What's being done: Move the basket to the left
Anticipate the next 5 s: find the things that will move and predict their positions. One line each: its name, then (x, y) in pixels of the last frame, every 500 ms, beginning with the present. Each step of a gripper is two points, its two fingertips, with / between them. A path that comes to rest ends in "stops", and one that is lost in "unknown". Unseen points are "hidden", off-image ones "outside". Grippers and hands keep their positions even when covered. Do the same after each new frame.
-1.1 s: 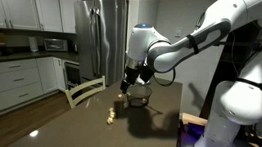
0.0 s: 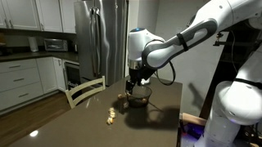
black wire mesh basket: (139, 96) (139, 96) (140, 98) (141, 101) (145, 100) (146, 92) (142, 90) (137, 93) (134, 97) (133, 103) (133, 112)
gripper: (139, 86)/(131, 93) (140, 93)/(132, 100) (138, 101)/(132, 107) (136, 106)/(134, 108) (136, 104)/(136, 105) (137, 94)/(137, 94) (134, 94)/(134, 94) (130, 98)/(130, 99) (129, 102)/(129, 103) (130, 111)/(130, 112) (132, 122)/(132, 123)

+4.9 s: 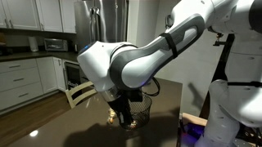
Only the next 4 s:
black wire mesh basket: (133, 111) (135, 121) (135, 129) (131, 128) (129, 128) stops
gripper: (131, 121)/(131, 122) (137, 132)/(137, 133) (142, 139)/(143, 141) (138, 140)/(139, 141) (136, 135)/(138, 138) (132, 128)/(140, 139) (131, 118)/(141, 133) (131, 113)/(140, 126) (120, 104)/(122, 119)

